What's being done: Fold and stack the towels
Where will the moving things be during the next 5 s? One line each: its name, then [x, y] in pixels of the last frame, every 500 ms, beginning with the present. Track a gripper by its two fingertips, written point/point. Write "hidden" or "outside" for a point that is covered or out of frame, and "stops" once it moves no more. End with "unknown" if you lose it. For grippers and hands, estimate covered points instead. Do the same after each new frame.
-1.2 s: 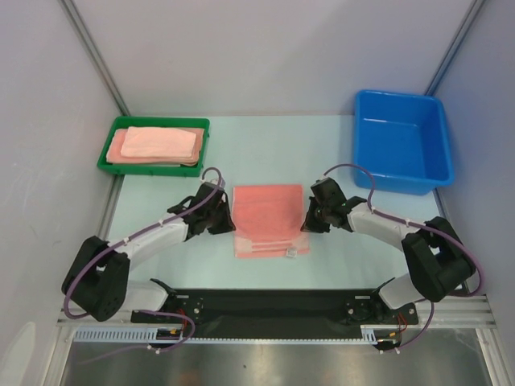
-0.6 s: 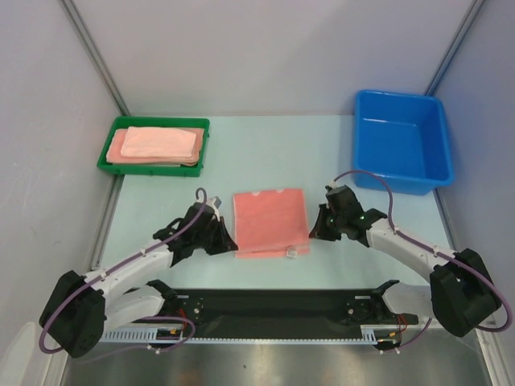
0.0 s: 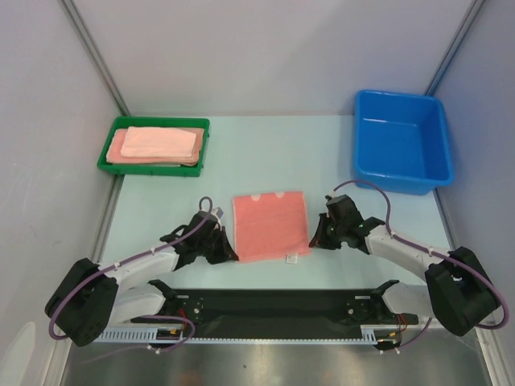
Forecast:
coral patterned towel: [271, 227] [271, 228] [271, 228] [271, 228] [271, 228] [271, 228] [271, 223] [269, 215] [269, 213] [270, 220] [270, 221]
robot's left gripper: [237, 258]/[237, 258] [234, 245]/[234, 245] [232, 255]/[233, 254] [233, 196]/[247, 200] [237, 186]/[246, 193] [239, 197]/[245, 201] [242, 194]/[242, 194] [237, 176]/[237, 176] [234, 193]/[234, 193] [233, 216]/[233, 216] [232, 226]/[234, 227]
robot's right gripper: [310, 245]/[310, 245] [305, 236]/[305, 236] [310, 257]/[310, 257] [302, 209]/[312, 208] [302, 194]/[308, 192] [304, 201]/[309, 199] [305, 197]/[305, 197] [309, 175]/[309, 175] [310, 194]/[310, 194] [308, 219]/[308, 219] [309, 226]/[311, 225]

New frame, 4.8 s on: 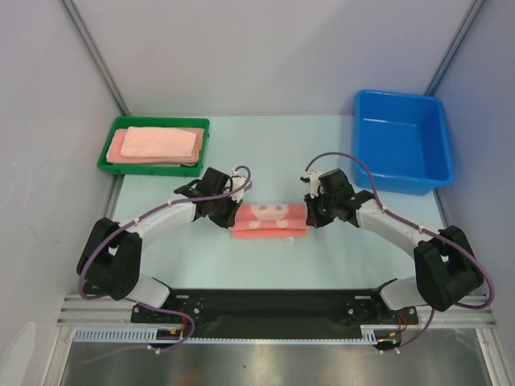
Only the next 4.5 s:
coral patterned towel: [270, 221] [270, 221] [270, 223] [270, 222] [256, 199] [242, 175] [202, 147] [173, 137] [159, 139] [149, 138]
robot's left gripper: [233, 224]/[233, 224] [232, 224]/[237, 227] [238, 238]/[244, 239] [227, 217]/[241, 217] [240, 225]/[242, 225] [239, 182]/[239, 182] [181, 134]/[181, 134] [144, 128]/[144, 128] [113, 139]/[128, 138] [194, 136]/[219, 137]
robot's right gripper: [308, 222]/[308, 222] [308, 225]/[315, 223] [298, 225]/[302, 225] [305, 219]/[310, 219] [305, 211]/[312, 210] [295, 201]/[318, 199] [292, 190]/[315, 187] [295, 188]/[317, 186] [295, 191]/[317, 189] [296, 166]/[322, 166]

